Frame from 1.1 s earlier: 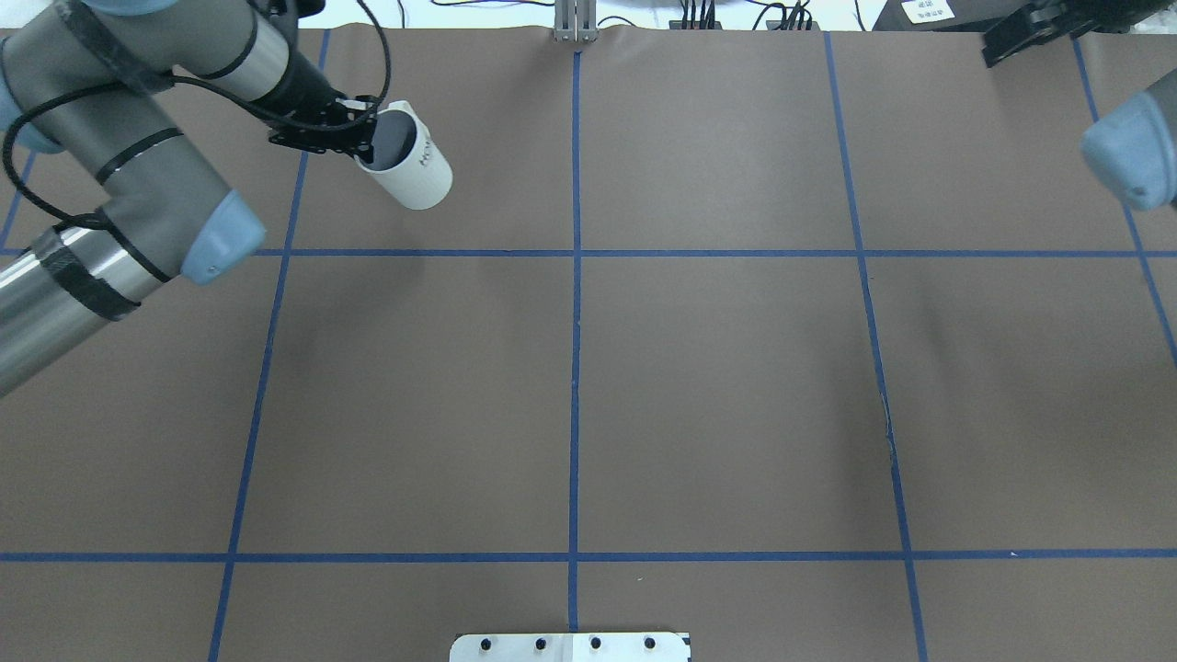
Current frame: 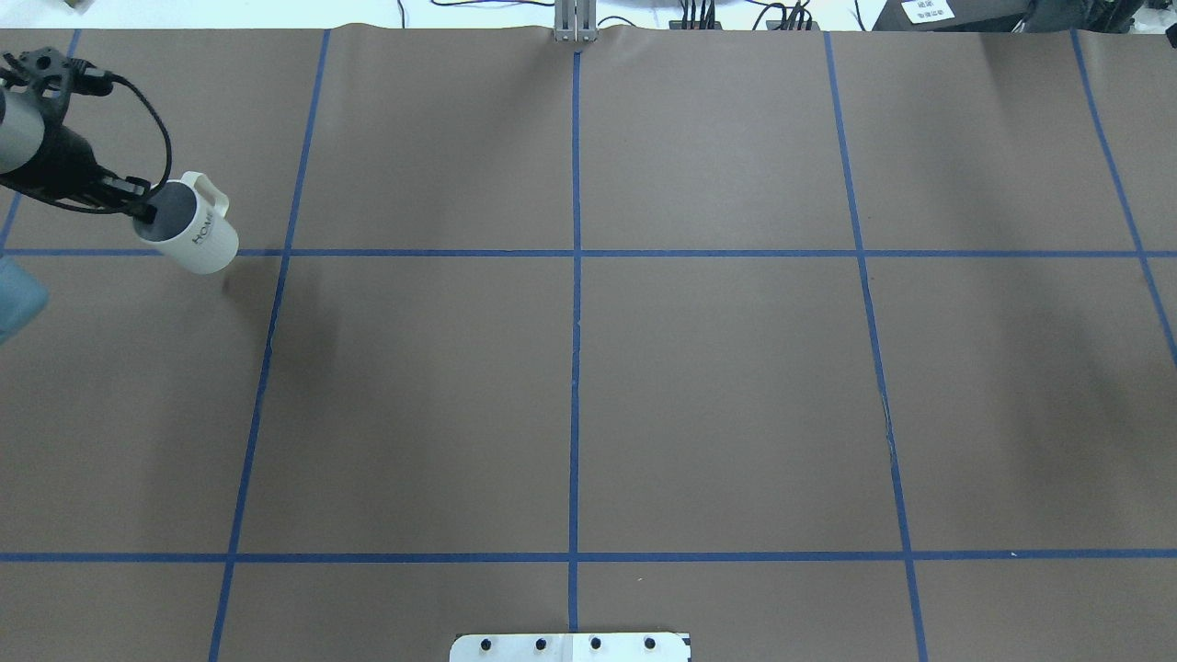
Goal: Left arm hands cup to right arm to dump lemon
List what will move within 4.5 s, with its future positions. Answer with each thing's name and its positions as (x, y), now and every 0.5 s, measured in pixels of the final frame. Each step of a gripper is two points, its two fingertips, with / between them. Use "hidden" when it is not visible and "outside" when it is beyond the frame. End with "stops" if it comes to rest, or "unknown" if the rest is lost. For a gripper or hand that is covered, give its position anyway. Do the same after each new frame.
white mug: (189, 224) (113, 283) (99, 291) stops
robot's left gripper: (83, 256)/(85, 257) (65, 271)/(68, 272) (36, 258)/(78, 269) outside outside outside outside stops

